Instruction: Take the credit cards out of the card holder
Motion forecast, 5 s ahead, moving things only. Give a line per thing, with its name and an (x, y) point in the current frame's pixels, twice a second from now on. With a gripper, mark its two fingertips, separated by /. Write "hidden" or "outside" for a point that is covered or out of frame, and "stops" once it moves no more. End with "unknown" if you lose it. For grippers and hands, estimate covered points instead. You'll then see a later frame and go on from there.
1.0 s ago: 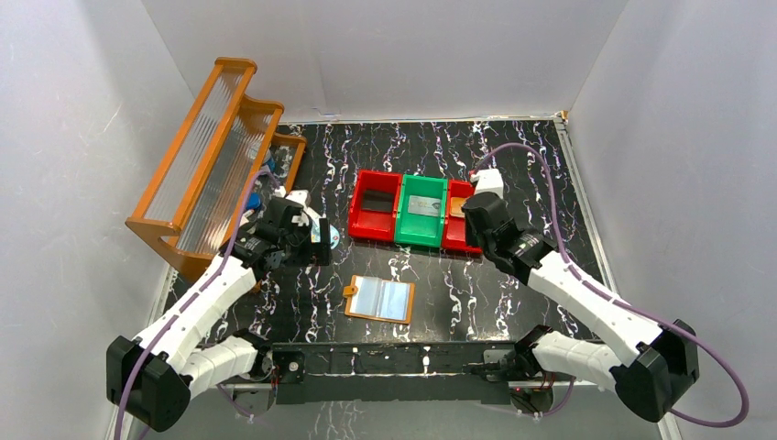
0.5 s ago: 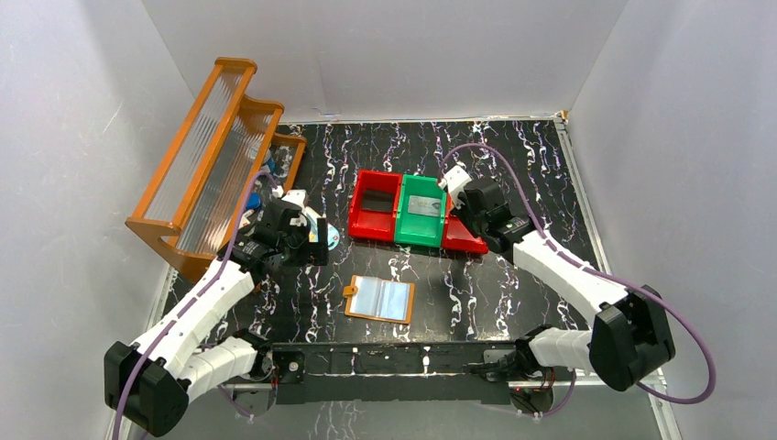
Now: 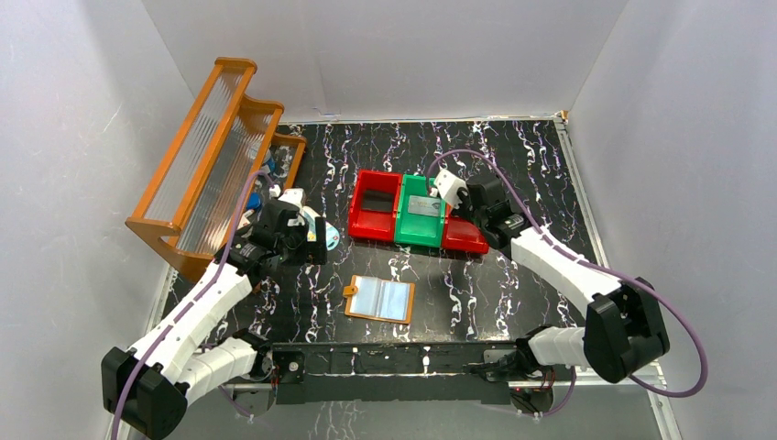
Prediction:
robot's left gripper: (288, 252)/(325, 252) (287, 251)/(324, 251) (283, 249)/(321, 248) (275, 247)/(314, 245) (271, 247)/(310, 243) (263, 245)/(303, 239) stops
robot's right gripper: (478, 203)/(478, 203) (473, 206)/(473, 206) (473, 205)/(473, 205) (473, 209)/(474, 207) (462, 201)/(475, 190) (379, 276)/(401, 275) (351, 292)/(377, 290) (356, 296)/(372, 294) (350, 298)/(375, 295) (355, 299)/(372, 296) (354, 301)/(379, 296)

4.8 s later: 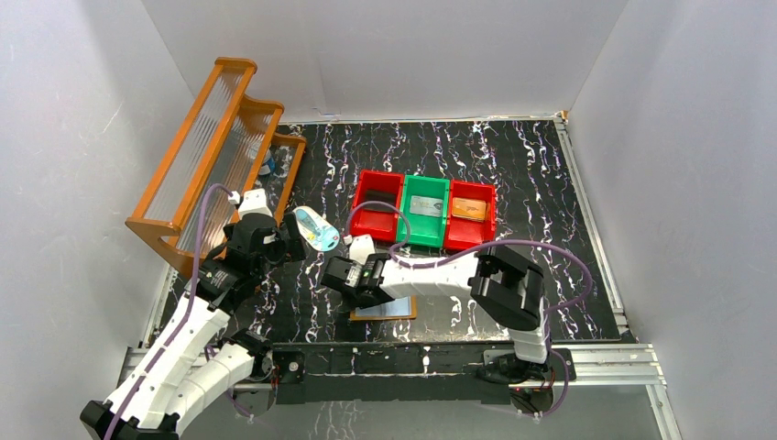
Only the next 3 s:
orange card holder: (382, 299) (397, 296) stops
robot's left gripper: (258, 247)/(298, 240) (259, 248)/(299, 240) (260, 248)/(300, 241) (260, 248)/(300, 241) (260, 248)/(300, 241) (264, 248)/(303, 242) (261, 227)/(302, 218)
robot's right gripper: (355, 301)/(381, 295) (375, 298)/(407, 294) (390, 283)/(424, 283) (397, 293)/(429, 291) (398, 293)/(415, 290) (395, 264)/(429, 263) (456, 201)/(492, 206)

